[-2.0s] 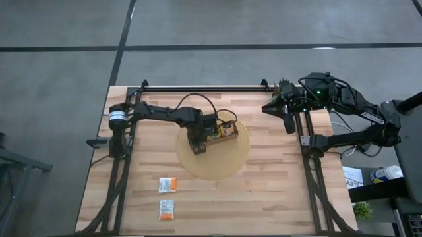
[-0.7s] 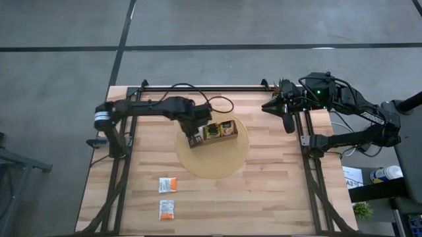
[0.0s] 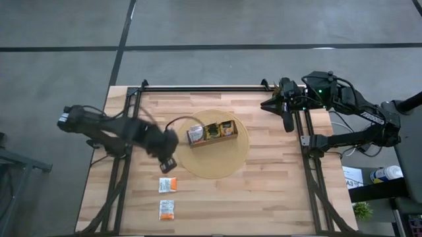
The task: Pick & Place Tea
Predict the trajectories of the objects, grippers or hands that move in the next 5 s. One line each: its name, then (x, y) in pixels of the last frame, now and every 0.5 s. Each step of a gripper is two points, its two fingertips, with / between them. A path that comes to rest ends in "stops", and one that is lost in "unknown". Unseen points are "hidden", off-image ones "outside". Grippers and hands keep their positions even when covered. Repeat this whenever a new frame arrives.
white and orange tea packet: (167, 185) (167, 185) (167, 185) (167, 185) (171, 179) (178, 164) (186, 149) (198, 135) (216, 124) (223, 120) (224, 120)
robot's left gripper: (173, 155)/(173, 155) (163, 183)/(165, 186) (154, 184)/(161, 186) (159, 182)/(167, 184) (158, 185)/(167, 187) (164, 185)/(164, 185) (167, 163)/(167, 163) (195, 126)/(195, 126) (214, 113)/(214, 113) (220, 114)/(220, 114) (220, 114)/(220, 114)
robot's right gripper: (260, 108)/(260, 105) (260, 108)/(260, 105) (260, 107)/(260, 105) (260, 107)/(260, 104) (260, 106)/(260, 104) (260, 106)/(260, 104) (260, 106)/(260, 104) (252, 105)/(252, 103) (232, 116)/(233, 111) (223, 124)/(225, 118) (224, 123)/(224, 123)

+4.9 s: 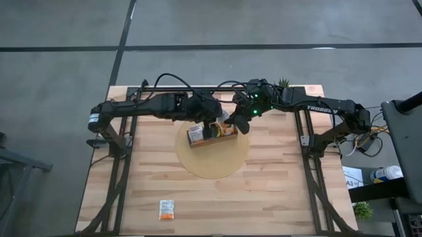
white and orange tea packet: (224, 120) (224, 120) (224, 120) (225, 120) (224, 121) (223, 122) (220, 125) (207, 131) (197, 134) stops
robot's left gripper: (220, 114)/(220, 114) (213, 107)/(214, 111) (215, 114)/(216, 120) (218, 110)/(219, 116) (220, 112)/(221, 118) (220, 118)/(220, 118) (218, 119)/(218, 119) (202, 126)/(202, 126) (197, 130)/(197, 130) stops
robot's right gripper: (224, 123)/(224, 122) (225, 124)/(225, 124) (227, 123)/(227, 123) (228, 124)/(228, 124) (226, 124)/(226, 124) (226, 125)/(226, 124) (226, 122)/(224, 118) (241, 124)/(239, 119) (241, 121)/(239, 116) stops

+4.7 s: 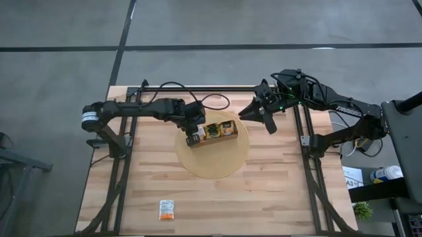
robot's left gripper: (198, 130)/(198, 130) (197, 132)/(197, 132) (197, 132)/(198, 135) (194, 134)/(196, 137) (186, 144)/(188, 148) (179, 168)/(179, 173) (171, 194)/(171, 199) (171, 196)/(170, 201) (172, 192)/(166, 203) (176, 201)/(170, 211) (176, 200)/(170, 211)
robot's right gripper: (240, 118)/(239, 115) (240, 118)/(239, 115) (240, 118)/(239, 115) (240, 118)/(239, 115) (240, 118)/(239, 116) (239, 120)/(239, 117) (239, 122)/(238, 119) (239, 125)/(239, 123) (241, 139)/(241, 137) (242, 146)/(241, 143) (241, 145)/(241, 142)

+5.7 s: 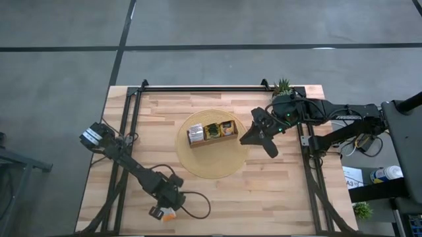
white and orange tea packet: (167, 212) (179, 198) (191, 184) (198, 147) (197, 135) (197, 135) (197, 135) (197, 135) (198, 135) (197, 135) hidden
robot's left gripper: (172, 204)/(171, 206) (171, 203)/(171, 203) (191, 183)/(191, 183) (197, 145)/(197, 145) (196, 129)/(196, 129) (197, 127)/(197, 127) (197, 129)/(197, 129) (197, 126)/(196, 131) (201, 122)/(199, 129) (202, 138)/(202, 138) (201, 142)/(201, 142)
robot's right gripper: (241, 143)/(240, 141) (241, 144)/(240, 141) (244, 148)/(243, 146) (246, 152)/(245, 150) (245, 150)/(244, 147) stops

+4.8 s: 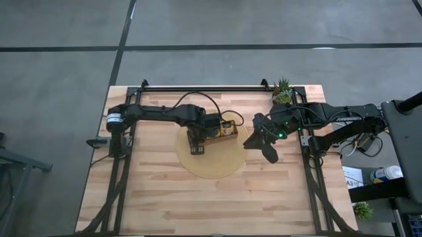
robot's left gripper: (201, 141)/(201, 141) (200, 141)/(200, 141) (198, 139)/(198, 139) (199, 141)/(199, 141) (200, 142)/(200, 142) (199, 139)/(199, 139) (196, 141)/(196, 141) (202, 140)/(202, 140) (213, 131)/(213, 131) (215, 130)/(215, 130) (204, 133)/(204, 133)

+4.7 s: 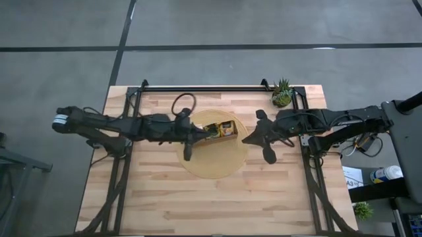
robot's left gripper: (212, 133)/(212, 133) (201, 131)/(201, 131) (196, 135)/(196, 135) (186, 141)/(186, 141) (176, 141)/(176, 141) (172, 142)/(172, 142) (173, 144)/(173, 144) (172, 146)/(172, 146) (170, 145)/(170, 145) (167, 145)/(167, 145) (167, 147)/(167, 147)
robot's right gripper: (243, 142)/(243, 142) (245, 144)/(245, 144) (247, 140)/(247, 140) (253, 144)/(253, 144) (262, 145)/(262, 145) (265, 147)/(265, 146) (264, 149)/(264, 149) (264, 151)/(264, 151) stops

